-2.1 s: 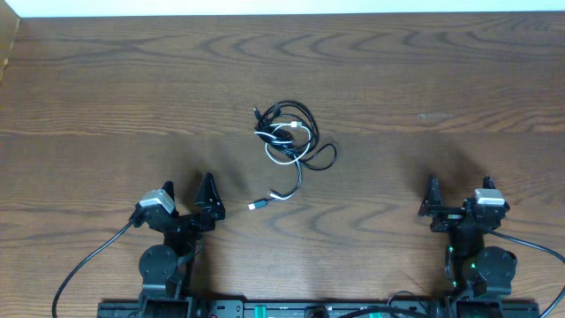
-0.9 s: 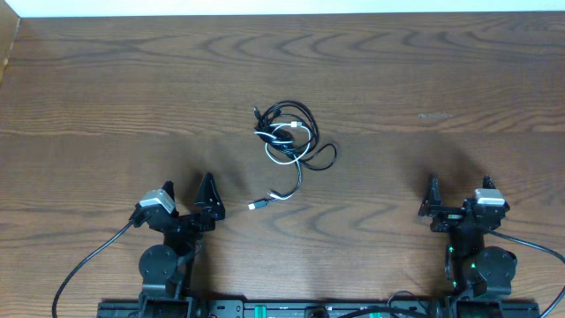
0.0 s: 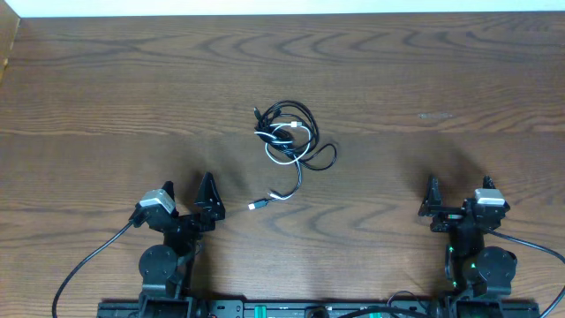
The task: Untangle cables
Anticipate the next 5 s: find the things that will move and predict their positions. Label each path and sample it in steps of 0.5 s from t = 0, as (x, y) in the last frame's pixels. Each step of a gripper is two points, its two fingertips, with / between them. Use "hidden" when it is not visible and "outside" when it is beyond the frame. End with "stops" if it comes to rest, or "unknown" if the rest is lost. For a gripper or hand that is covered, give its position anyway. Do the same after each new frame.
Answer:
robot's left gripper: (171, 183)/(209, 175) (172, 183)/(209, 175) (171, 183)/(209, 175) (171, 183)/(209, 175) (171, 183)/(209, 175) (170, 183)/(207, 175) (146, 171)/(192, 167) (153, 154)/(204, 146) (180, 146)/(226, 134) (223, 142)/(225, 141) (249, 145)/(274, 139)
robot's right gripper: (431, 176)/(481, 178) (431, 176)/(481, 178) (431, 176)/(481, 178) (431, 176)/(481, 178) (432, 176)/(482, 178) (432, 175)/(481, 179) (423, 177)/(470, 176) (453, 164)/(513, 158) (426, 154)/(477, 152) (413, 156)/(457, 156) (431, 162)/(435, 162)

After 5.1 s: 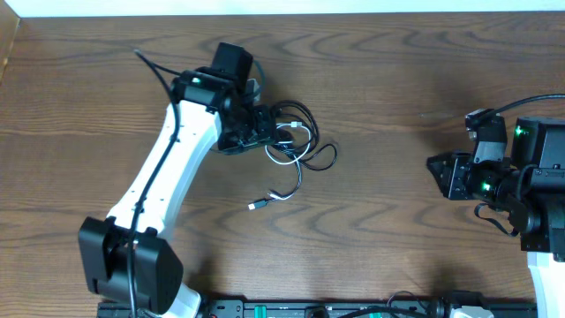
black cable: (291, 141) (291, 141) (291, 141) (291, 141) (291, 141) (291, 141) (291, 141) (310, 166) (328, 181) (343, 193) (346, 196)
white cable: (286, 152) (286, 152) (286, 152) (286, 152) (286, 152) (286, 152) (286, 152) (303, 173) (317, 185) (331, 195) (334, 200)
robot's left gripper: (254, 144)/(279, 139) (270, 138)/(298, 133) (270, 145)/(297, 140) (278, 142)/(305, 138) (284, 138)/(302, 136) (253, 130)/(276, 121) (255, 134)/(274, 125) (287, 152)/(296, 150) (317, 159)/(319, 159) (333, 169)/(335, 169) (330, 174)/(332, 173)
robot's right gripper: (426, 162)/(440, 162) (410, 161)/(454, 163) (409, 163)/(453, 165) (410, 163)/(453, 165) (410, 163)/(454, 165) (410, 161)/(454, 164) (408, 161)/(451, 165) (407, 168)/(450, 173) (402, 187)/(435, 191) (382, 191)/(399, 194) (355, 192)/(376, 188)

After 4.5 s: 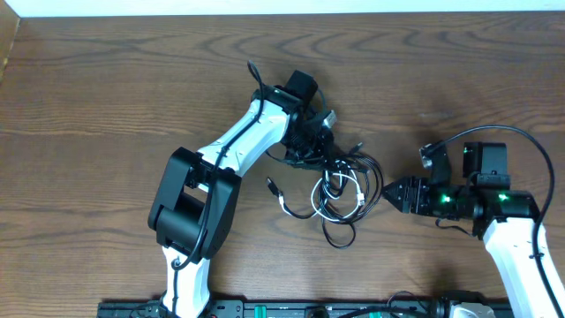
black cable: (343, 193) (346, 196) (349, 201) (351, 207) (354, 210) (353, 210) (353, 211) stops
white cable: (331, 195) (334, 200) (338, 206) (343, 214) (347, 218) stops
robot's left gripper: (333, 169)/(335, 169) (330, 174)/(332, 173) (336, 184)/(338, 183) (343, 189)/(345, 188) (342, 192)/(344, 191) (341, 190)/(342, 189) (322, 189)/(342, 182) (303, 192)/(330, 188) (299, 186)/(314, 188) (298, 183)/(315, 188) (303, 184)/(319, 189)
robot's right gripper: (382, 191)/(399, 194) (355, 192)/(376, 188) (339, 195)/(365, 184) (338, 202)/(347, 198) (344, 208)/(344, 207) (342, 203)/(342, 203) (342, 203)/(342, 203) (341, 205)/(341, 205) stops

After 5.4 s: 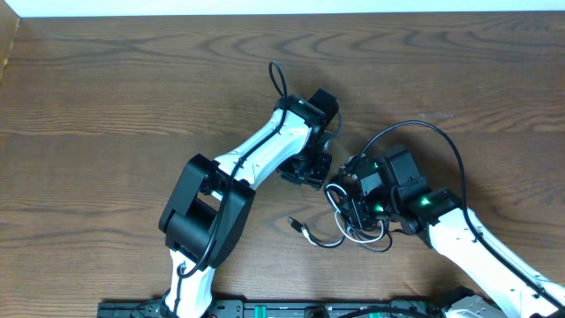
robot's left gripper: (303, 184)/(319, 188) (303, 184)/(319, 188) (303, 183)/(319, 188) (303, 183)/(319, 188) (302, 180)/(322, 186) (309, 178)/(318, 180) (313, 178)/(315, 179) (304, 172)/(305, 172) (322, 184)/(342, 188) (338, 195)/(359, 198) (345, 198)/(346, 198)
robot's right gripper: (342, 205)/(343, 205) (343, 205)/(343, 205) (343, 205)/(344, 204) (341, 202)/(348, 199) (342, 189)/(355, 185) (344, 212)/(364, 207) (356, 223)/(362, 224) (353, 200)/(377, 211) (354, 198)/(368, 200) (366, 199)/(384, 200) (389, 199)/(406, 202)

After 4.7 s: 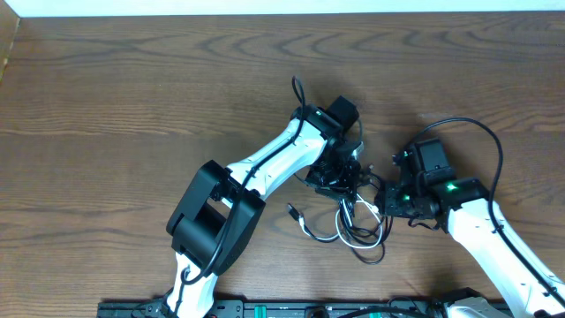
white cable: (350, 222) (349, 219) (349, 217) (350, 216) (352, 212) stops
robot's right gripper: (377, 201)/(396, 203) (383, 198)/(399, 201) (380, 195)/(395, 198) (380, 189)/(394, 193) (375, 181)/(388, 189) (372, 178)/(383, 185) (366, 180)/(376, 186) (361, 181)/(369, 186) (361, 180)/(368, 184) (359, 180)/(363, 182) (365, 184)/(365, 184)

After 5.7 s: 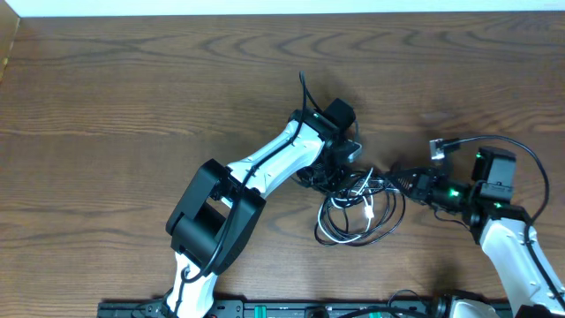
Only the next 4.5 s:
robot's left gripper: (335, 194)/(336, 195) (319, 193)/(320, 194) (317, 192)/(319, 193) (329, 189)/(330, 189) (333, 187)/(334, 188) (336, 190)/(337, 191) (343, 198)/(345, 199) (343, 198)/(345, 199) (343, 198)/(345, 199) (338, 196)/(340, 197)
robot's right gripper: (387, 175)/(387, 175) (390, 174)/(390, 174) (429, 179)/(429, 179) (435, 179)/(455, 187) (412, 179)/(428, 191) (393, 176)/(401, 200) (394, 174)/(401, 195) (396, 174)/(403, 194) (396, 183)/(398, 187) (381, 170)/(381, 170)

